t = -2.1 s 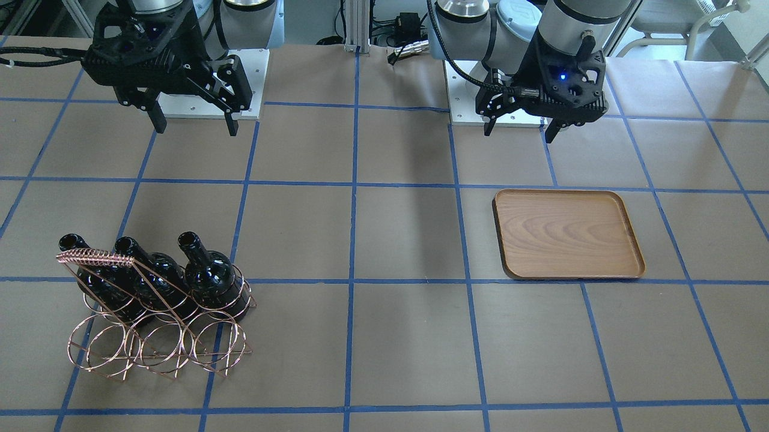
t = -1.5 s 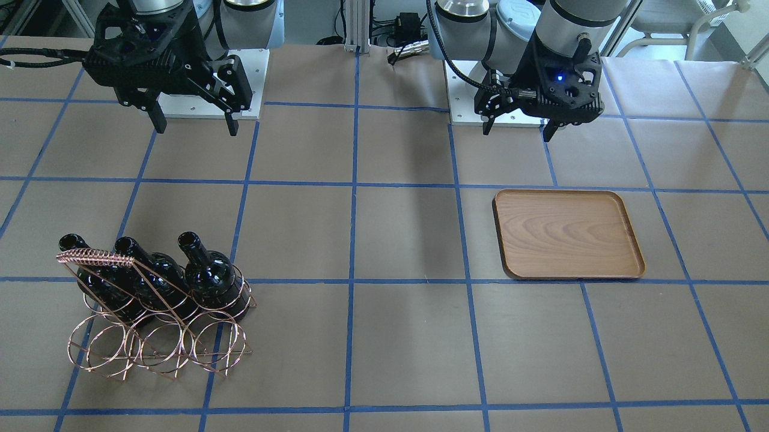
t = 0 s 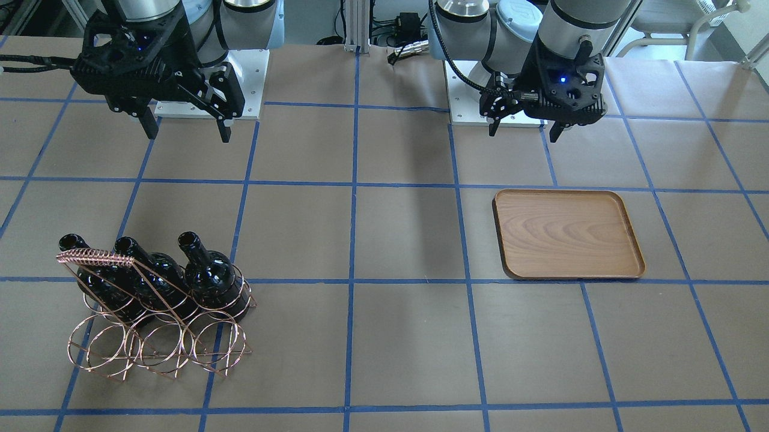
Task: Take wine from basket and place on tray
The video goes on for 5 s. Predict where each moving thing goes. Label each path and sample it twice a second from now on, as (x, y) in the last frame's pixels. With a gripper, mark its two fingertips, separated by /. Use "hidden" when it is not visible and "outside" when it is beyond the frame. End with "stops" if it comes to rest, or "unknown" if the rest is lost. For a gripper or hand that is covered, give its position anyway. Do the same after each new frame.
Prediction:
dark wine bottle: (156, 281) (156, 281) (156, 281) (156, 281) (156, 280) (155, 276) (163, 246) (185, 173) (266, 188) (348, 207) (420, 223)
robot's left gripper: (549, 139)/(494, 133) (550, 139)/(495, 134) (552, 139)/(497, 135) (551, 138)/(496, 133) (551, 137)/(496, 132) (552, 137)/(497, 132) (552, 137)/(497, 133) (555, 137)/(499, 132) (582, 142)/(526, 139) (624, 145)/(565, 141) (624, 147)/(565, 142)
robot's right gripper: (225, 144)/(157, 141) (218, 157)/(148, 154) (154, 214)/(82, 211) (154, 248)/(92, 246) (163, 254)/(111, 253) (147, 258)/(125, 258) (121, 209)/(95, 209) (169, 134)/(146, 133) (290, 148)/(271, 145) (393, 185)/(374, 181) (437, 190)/(419, 186)

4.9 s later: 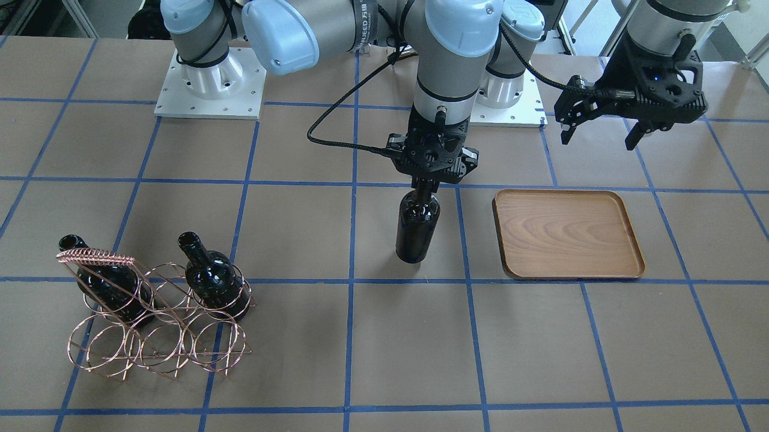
dark wine bottle: (418, 223) (429, 223) (441, 228) (453, 236) stops
robot's left gripper: (625, 146)/(566, 142) (626, 146)/(567, 141) (627, 143)/(568, 138) (626, 142)/(568, 138) (627, 142)/(568, 138) (627, 143)/(568, 138) (621, 148)/(563, 143) (603, 155)/(547, 150) (552, 171)/(498, 166) (510, 190)/(458, 185) (500, 207)/(452, 202)
robot's right gripper: (433, 191)/(415, 187) (447, 192)/(429, 187) (462, 200)/(444, 195) (476, 208)/(458, 203) (479, 204)/(458, 198) (498, 194)/(446, 181) (432, 172)/(374, 161) (312, 142)/(249, 137) (230, 109)/(160, 101) (224, 117)/(153, 111) (216, 124)/(145, 120)

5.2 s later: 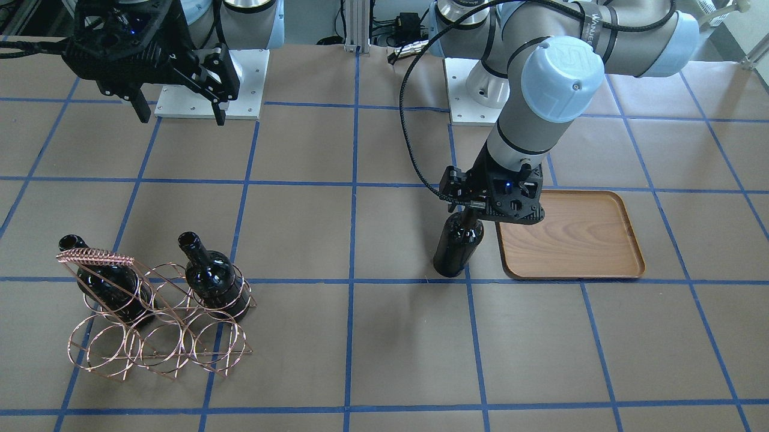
dark wine bottle: (458, 239) (458, 239) (458, 239) (459, 239) (470, 239) (487, 240) (556, 226) (591, 215) stops
robot's left gripper: (496, 212)/(452, 207) (492, 216)/(454, 212) (492, 218)/(454, 214) (488, 219)/(457, 216) (483, 219)/(465, 217) (507, 216)/(488, 214) (593, 200)/(574, 198) (629, 191)/(611, 188) stops

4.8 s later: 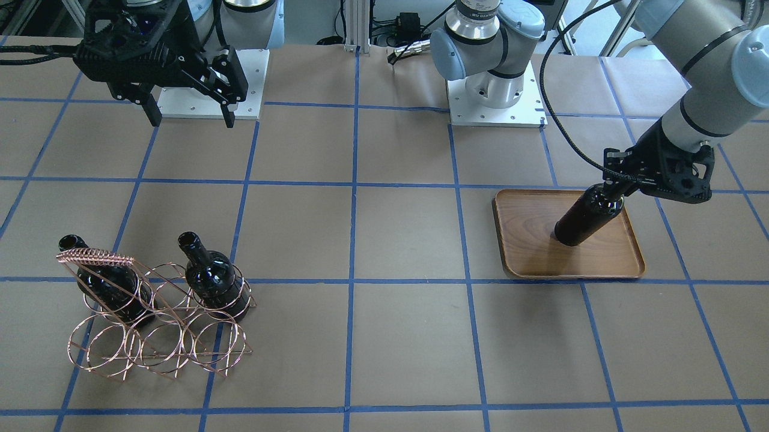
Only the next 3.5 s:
robot's left gripper: (623, 191)/(606, 188) (629, 191)/(603, 186) (649, 171)/(597, 164) (619, 155)/(563, 155) (569, 142)/(511, 137) (540, 134)/(484, 124) (545, 130)/(488, 121) (545, 130)/(489, 121)

